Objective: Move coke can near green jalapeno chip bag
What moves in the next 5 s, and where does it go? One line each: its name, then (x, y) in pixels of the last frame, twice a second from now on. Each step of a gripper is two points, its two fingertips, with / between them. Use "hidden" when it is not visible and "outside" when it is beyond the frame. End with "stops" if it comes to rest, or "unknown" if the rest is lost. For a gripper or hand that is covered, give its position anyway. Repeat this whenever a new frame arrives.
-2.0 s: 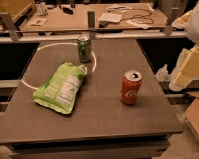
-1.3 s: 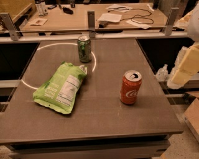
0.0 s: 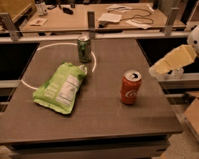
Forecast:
robot gripper: (151, 72)/(191, 38) (146, 62)/(185, 36) (137, 56)/(171, 35) (129, 52)/(160, 35) (129, 52)/(160, 35) (124, 53)/(152, 35) (117, 56)/(138, 35) (108, 61)/(127, 36) (99, 62)/(117, 37) (91, 61)/(108, 37) (86, 58)/(102, 37)

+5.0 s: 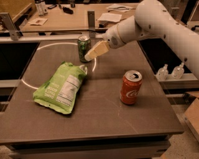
green soda can: (85, 49) (85, 49) (85, 49) (84, 49) (81, 50) (77, 50) (76, 48) (81, 48) (87, 52) (90, 58) (91, 64)
robot gripper: (86, 58)/(102, 37) (82, 59)/(97, 39) (78, 59)/(93, 40) (74, 58)/(88, 41) (70, 57)/(81, 42) (67, 54)/(74, 45) (68, 52)/(72, 44) (74, 52)/(77, 44) (79, 56)/(81, 48) (81, 63)/(84, 53) (82, 68)/(84, 58)

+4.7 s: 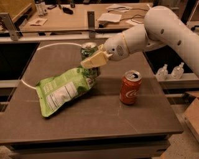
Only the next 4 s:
green soda can: (90, 60) (91, 65) (90, 69) (89, 73) (89, 76) (88, 79) (87, 80) stops
green chip bag: (63, 89) (63, 90) (62, 90) (60, 91) (58, 90) (57, 90) stops
red coke can: (131, 88) (131, 88) (132, 89) (134, 91) (137, 93) (138, 95) stops
robot gripper: (82, 65)/(85, 55) (82, 70)/(84, 59) (81, 74)/(83, 63) (80, 77)/(82, 67) (79, 82)/(81, 71) (79, 86)/(80, 75) (79, 88)/(80, 77) (79, 89)/(79, 77) (78, 89)/(79, 78)

